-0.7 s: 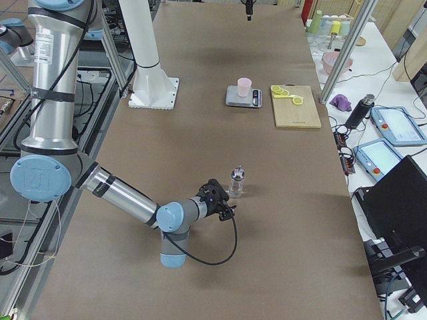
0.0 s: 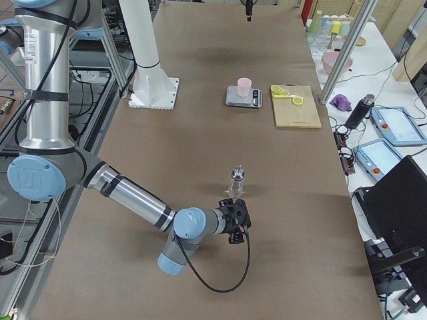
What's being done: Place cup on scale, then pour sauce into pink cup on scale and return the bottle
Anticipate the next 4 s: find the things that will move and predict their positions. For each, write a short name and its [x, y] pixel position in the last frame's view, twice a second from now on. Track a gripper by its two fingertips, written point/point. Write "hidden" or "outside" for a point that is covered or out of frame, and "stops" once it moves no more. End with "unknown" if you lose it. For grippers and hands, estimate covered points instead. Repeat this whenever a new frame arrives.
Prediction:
robot's left gripper: [251, 18]/[250, 24] [250, 18]/[249, 23] [249, 17]/[248, 23] [247, 17]/[247, 23] [245, 16]/[245, 23] [245, 12]/[246, 18] [250, 1]/[248, 7] outside outside
robot's right gripper: [238, 208]/[245, 231] [251, 215]/[252, 240] [261, 204]/[258, 228] [250, 187]/[248, 208] [232, 190]/[235, 213] [229, 191]/[231, 214] [228, 186]/[230, 209] [222, 187]/[224, 211] [218, 192]/[221, 215]

